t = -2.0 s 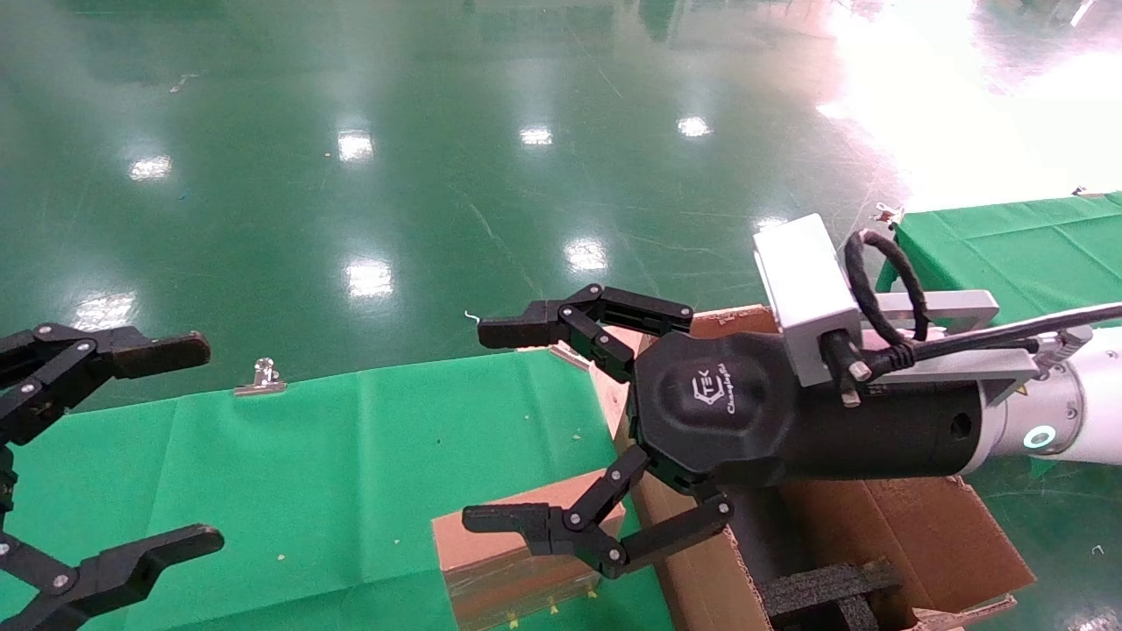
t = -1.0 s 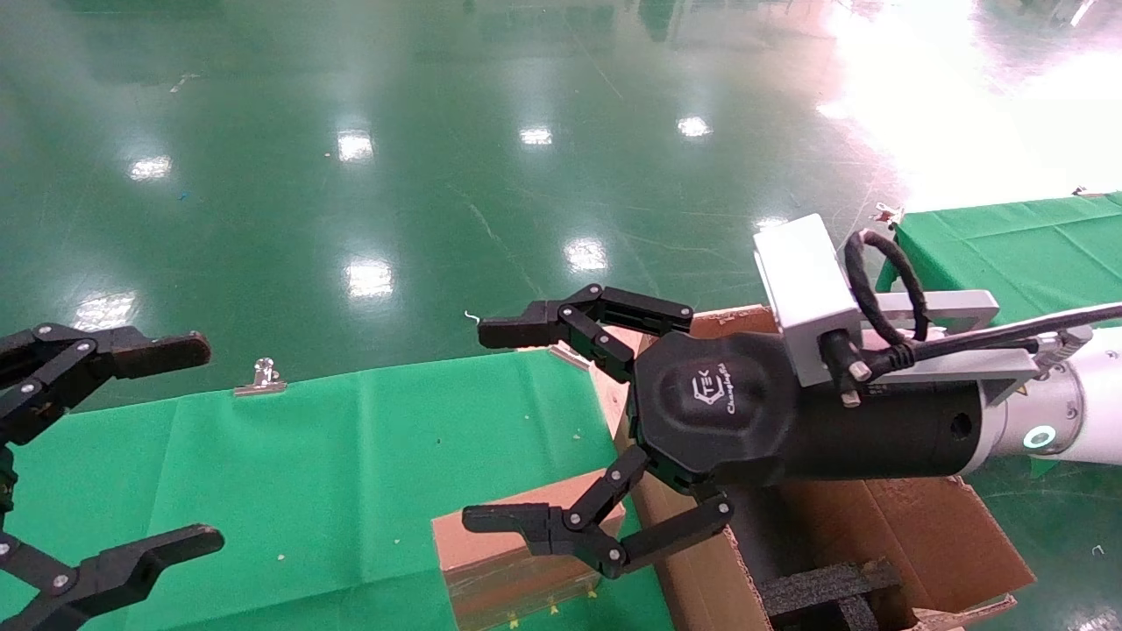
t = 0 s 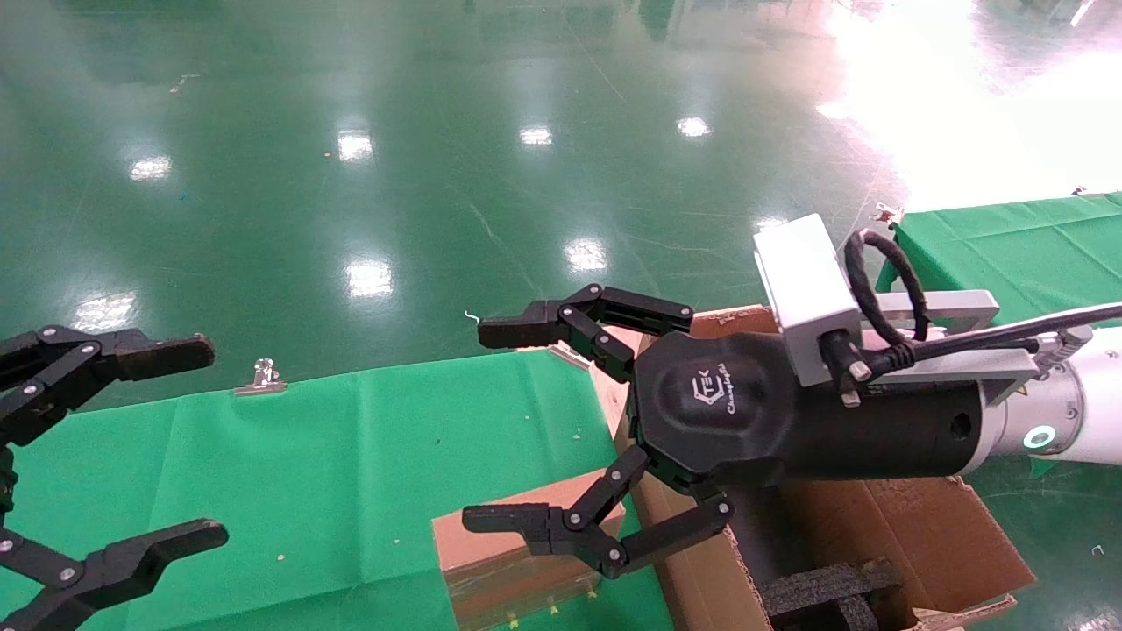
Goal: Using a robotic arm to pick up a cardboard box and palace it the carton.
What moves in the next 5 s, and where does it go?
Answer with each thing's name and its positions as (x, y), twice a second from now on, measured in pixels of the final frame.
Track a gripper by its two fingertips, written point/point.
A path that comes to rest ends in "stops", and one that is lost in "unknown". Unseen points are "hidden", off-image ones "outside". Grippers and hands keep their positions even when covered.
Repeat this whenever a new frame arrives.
small cardboard box: (529, 552) (529, 552) (529, 552) (529, 552) (529, 552) (529, 552) (529, 555) (534, 568) (538, 541) (524, 433) (574, 354)
robot's left gripper: (65, 572)/(61, 391) (87, 542)/(82, 405) (108, 497)/(104, 433) (112, 471)/(111, 455) (112, 468)/(111, 458) (110, 487)/(107, 441) (93, 531)/(87, 410) (68, 567)/(64, 392) (61, 575)/(58, 389) stops
robot's right gripper: (482, 497)/(491, 349) (492, 533)/(495, 395) (501, 575)/(491, 471) (523, 586)/(501, 497) (547, 591)/(516, 509) (548, 590)/(515, 509) (543, 588)/(514, 516) (534, 577)/(516, 533) (524, 540)/(514, 512) (516, 411)/(506, 379) (583, 349)/(574, 315)

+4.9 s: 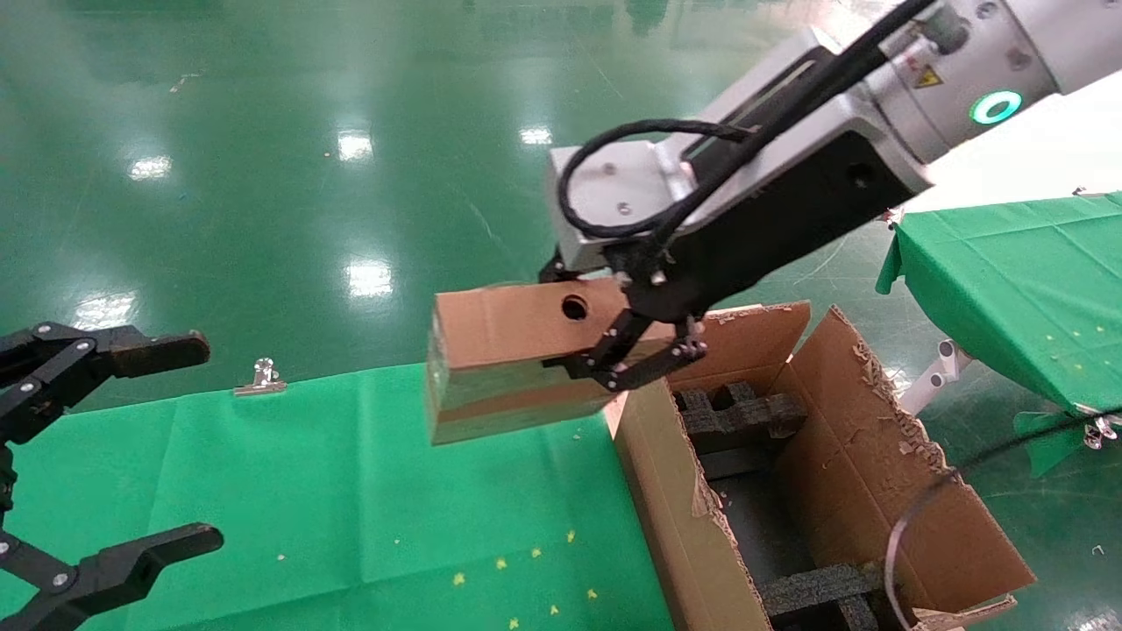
small cardboard box: (536, 358) (724, 342) (885, 400) (902, 422) (910, 434) (899, 432) (891, 434) (886, 448) (880, 466) (866, 480) (861, 487)
robot's right gripper: (560, 354)/(550, 320) (732, 340)/(727, 309) (877, 384)/(880, 358) (914, 405)/(927, 390) (921, 407)/(937, 396) (905, 409)/(921, 399) (900, 403)/(918, 395) (888, 421)/(907, 413) (878, 439)/(896, 431) (865, 455)/(882, 448) (855, 469)/(869, 463)

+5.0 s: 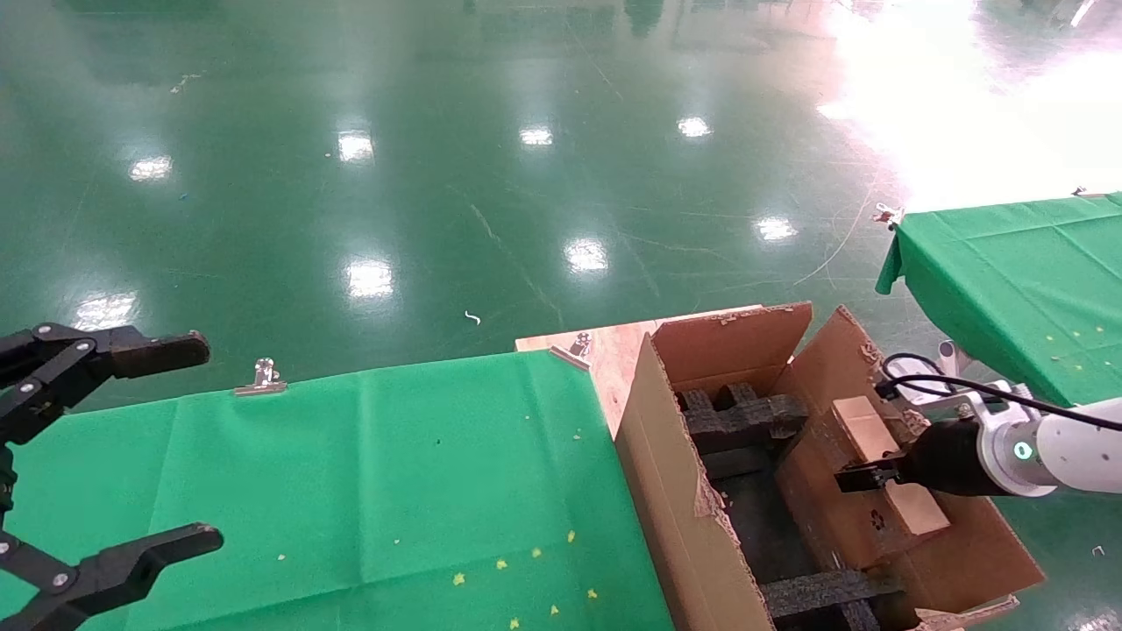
small cardboard box: (861, 487) (851, 495) (846, 500) (845, 503) (837, 495) (817, 507) stops
robot's right gripper: (855, 469)/(869, 463) (842, 485)/(855, 480) (835, 500)/(847, 495) (832, 503)/(846, 496) (830, 501)/(856, 489) (824, 483)/(867, 464) (784, 380)/(834, 357) (707, 313)/(756, 280) (672, 315)/(718, 276) (603, 345)/(642, 289) (533, 390)/(563, 310)

